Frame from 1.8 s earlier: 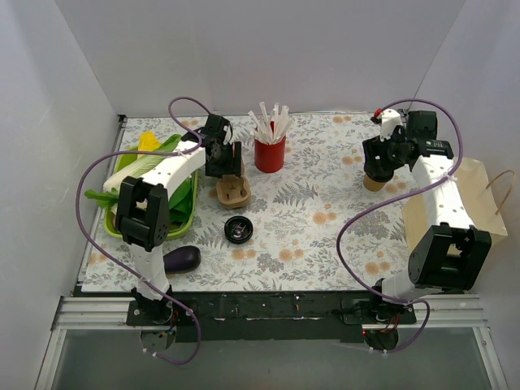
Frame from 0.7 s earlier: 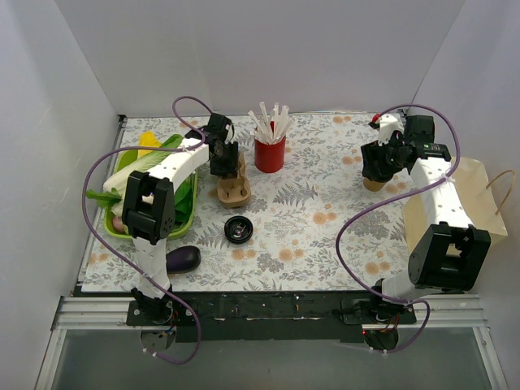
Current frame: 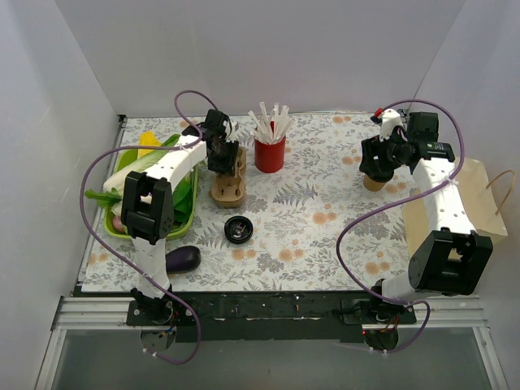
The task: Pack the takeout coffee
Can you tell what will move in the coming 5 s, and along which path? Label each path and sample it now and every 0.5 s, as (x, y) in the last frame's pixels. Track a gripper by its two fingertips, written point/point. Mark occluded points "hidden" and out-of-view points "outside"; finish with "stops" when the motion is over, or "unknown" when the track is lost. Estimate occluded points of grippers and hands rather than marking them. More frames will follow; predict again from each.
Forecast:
robot's left gripper: (225, 173)/(233, 174) (225, 160)/(232, 162) (219, 169)/(233, 172) (222, 173)/(234, 175) (224, 174)/(234, 176) (225, 175)/(233, 176) (225, 166)/(226, 167) (219, 167)/(231, 169) (222, 173)/(234, 175) stops

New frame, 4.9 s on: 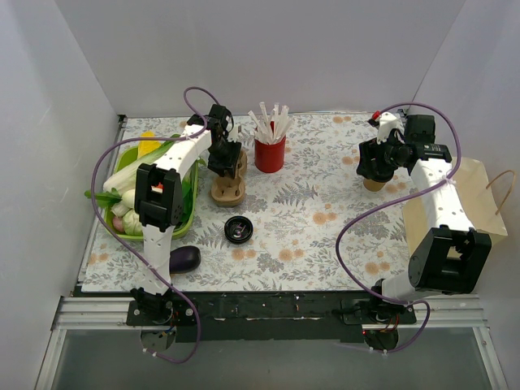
brown pulp cup carrier: (230, 176) (231, 176) (230, 176) (230, 176) (230, 176) (230, 176) (228, 173) (222, 165) (220, 158) stops
brown pulp cup carrier: (230, 180) (231, 179) (230, 180) (230, 180) (230, 180) (230, 180) (228, 177) (222, 168) (220, 161) (224, 163) (223, 170)
robot's left gripper: (224, 176)/(234, 177) (225, 176)/(232, 177) (221, 176)/(227, 177) (225, 172)/(236, 174) (226, 173)/(235, 174) (224, 172)/(235, 174) (226, 174)/(234, 175) (215, 152)/(223, 153) (213, 151)/(220, 153) (220, 157)/(228, 159) (217, 156)/(224, 157)

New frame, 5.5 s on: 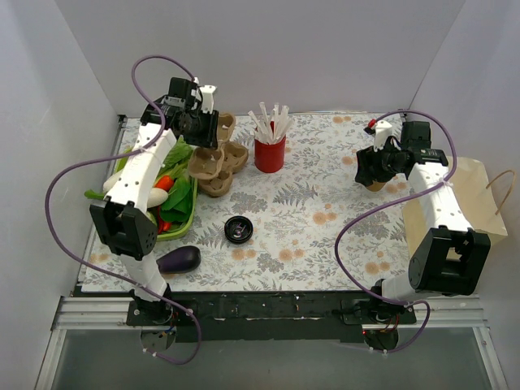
brown pulp cup carrier: (211, 146) (236, 179) (254, 194) (265, 195) (263, 197) stops
brown paper bag: (451, 213) (451, 213) (451, 213) (451, 213) (451, 213) (451, 213) (454, 214) (448, 217) (439, 218) stops
robot's left gripper: (209, 145)/(217, 146) (234, 179)/(239, 185) (259, 191)/(260, 198) (264, 193)/(265, 200) (263, 191)/(264, 198) (265, 183)/(271, 198) (274, 179)/(281, 193) (277, 179)/(284, 193) stops
robot's right gripper: (357, 179)/(375, 170) (356, 171)/(374, 160) (356, 168)/(374, 158) (358, 162)/(377, 151) (359, 161)/(379, 151) (420, 161)/(452, 152) (499, 197)/outside (480, 195)/(518, 189) (434, 164)/(467, 155) (475, 167)/(514, 162) (463, 212)/(494, 206)

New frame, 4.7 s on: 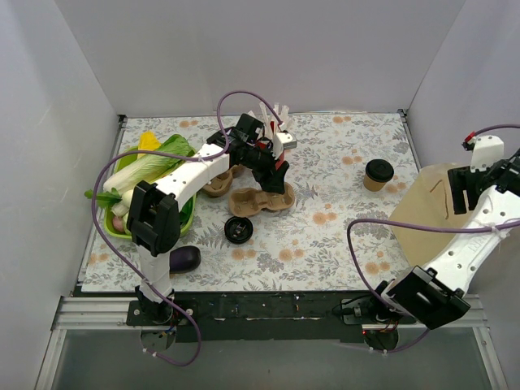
brown paper bag: (439, 218) (439, 218) (439, 216) (438, 216) (438, 215) (436, 211) (427, 193) (397, 177) (361, 170) (346, 158) (348, 160)
robot's left gripper: (277, 179)/(285, 193) (278, 180)/(286, 193) (278, 180)/(286, 193) (278, 180)/(287, 193) (278, 181)/(287, 194) (277, 186)/(285, 198) (279, 175)/(288, 188) (280, 169)/(291, 181) (259, 150)/(275, 163) (246, 179)/(258, 190) (248, 195)/(259, 208)
robot's right gripper: (457, 207)/(489, 202) (472, 219)/(499, 215) (481, 216)/(501, 213) (481, 208)/(505, 202) (483, 206)/(501, 202) (483, 209)/(485, 209) (468, 202)/(468, 202) (434, 163)/(434, 163) (399, 152)/(399, 152) (377, 148)/(377, 148) (381, 150)/(381, 150)

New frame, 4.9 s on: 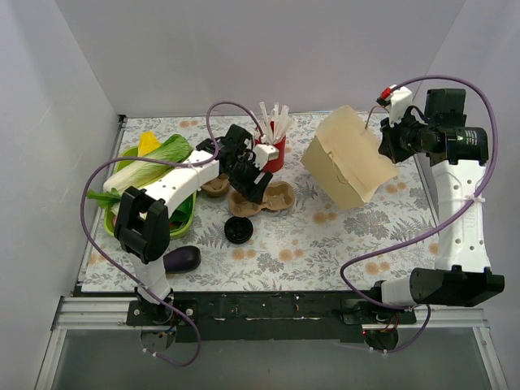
brown pulp cup carrier: (262, 199) (262, 199) (262, 199) (262, 199) (262, 199) (262, 199) (262, 199) (259, 203) (263, 182) (268, 152) (307, 129)
brown paper bag: (349, 158) (348, 168) (349, 171) (349, 172) (349, 172) (349, 172) (349, 172) (349, 173) (348, 175) (341, 176) (329, 177)
robot's left gripper: (249, 191)/(261, 203) (254, 190)/(259, 205) (257, 193)/(261, 205) (258, 192)/(262, 203) (258, 192)/(261, 203) (258, 192)/(262, 203) (259, 194)/(262, 204) (256, 201)/(258, 207) (259, 181)/(262, 188) (260, 148)/(264, 157) (297, 105)/(302, 116)
robot's right gripper: (381, 149)/(381, 149) (380, 156)/(380, 156) (379, 160)/(379, 160) (380, 160)/(380, 160) (379, 161)/(379, 161) (379, 161)/(379, 161) (379, 161)/(379, 161) (378, 161)/(378, 161) (374, 162)/(374, 162) (366, 161)/(366, 161) (356, 157)/(356, 157)

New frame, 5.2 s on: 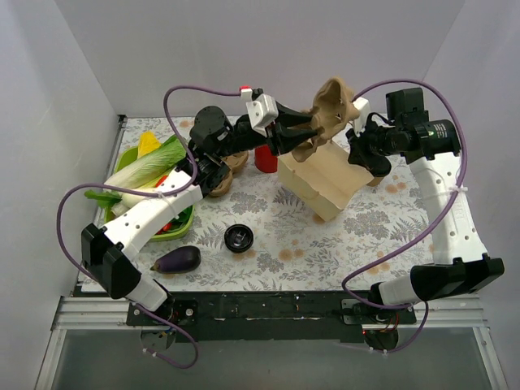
brown pulp cup carrier: (324, 119) (321, 140) (321, 153) (321, 163) (322, 172) (323, 178) (325, 183) (327, 188) (327, 193) (328, 198) (328, 200)
brown paper bag: (324, 178) (322, 190) (319, 191) (321, 190) (325, 189) (327, 188) (326, 189) (325, 190) (325, 193) (324, 197) (324, 198)
robot's left gripper: (313, 118)/(317, 129) (310, 140)/(313, 151) (312, 152)/(314, 163) (315, 159)/(316, 170) (313, 170)/(313, 181) (320, 180)/(318, 190) (321, 181)/(317, 191) (319, 181)/(316, 191) (314, 186)/(310, 195) (325, 192)/(319, 201) (320, 191)/(315, 200)
robot's right gripper: (350, 159)/(350, 159) (347, 169)/(347, 169) (343, 168)/(343, 168) (342, 172)/(342, 172) (345, 171)/(345, 171) (347, 171)/(347, 171) (347, 175)/(347, 175) (347, 178)/(347, 178) (346, 180)/(346, 180) (346, 184)/(346, 184) (345, 187)/(345, 187)

